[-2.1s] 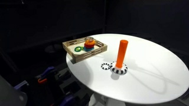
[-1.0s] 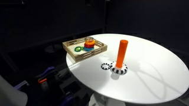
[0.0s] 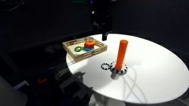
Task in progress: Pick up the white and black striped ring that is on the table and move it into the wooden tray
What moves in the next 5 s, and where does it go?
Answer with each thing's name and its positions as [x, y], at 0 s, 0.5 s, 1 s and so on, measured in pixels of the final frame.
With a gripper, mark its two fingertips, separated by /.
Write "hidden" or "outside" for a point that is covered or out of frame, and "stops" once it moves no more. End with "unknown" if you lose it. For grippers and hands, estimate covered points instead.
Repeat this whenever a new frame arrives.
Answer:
gripper: [104, 41]/[96, 35] [104, 41]/[96, 35] [106, 48]/[100, 40] [106, 58]/[101, 49] [107, 67]/[103, 58] [105, 68]/[102, 59] [106, 68]/[103, 60] [109, 69]/[105, 61] [109, 69]/[106, 61] [108, 68]/[105, 60] [107, 67]/[105, 58]

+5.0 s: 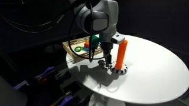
black and white striped ring: [105, 66] [105, 66] [105, 66] [105, 66] [105, 66] [105, 66] [105, 65] [101, 56] [97, 51] [96, 51] [91, 48]
gripper: [107, 67]/[105, 58] [104, 65]/[102, 56] [101, 67]/[100, 58] [101, 69]/[100, 60] [103, 69]/[102, 61] [105, 70]/[104, 62] [106, 68]/[105, 62] [101, 59]/[99, 54] [97, 54]/[95, 49] [96, 54]/[94, 49] [92, 51]/[89, 46]

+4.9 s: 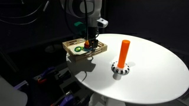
black and white striped ring: [92, 49] [85, 45] [81, 43] [79, 45] [78, 48] [78, 49] stops
gripper: [93, 51]/[90, 47] [87, 47]/[83, 43] [82, 45]/[77, 42] [80, 49]/[76, 46] [81, 51]/[76, 47] [82, 50]/[76, 45] [84, 46]/[77, 41] [91, 42]/[82, 39] [94, 34]/[85, 32] [88, 26]/[80, 24] [85, 16]/[76, 13]

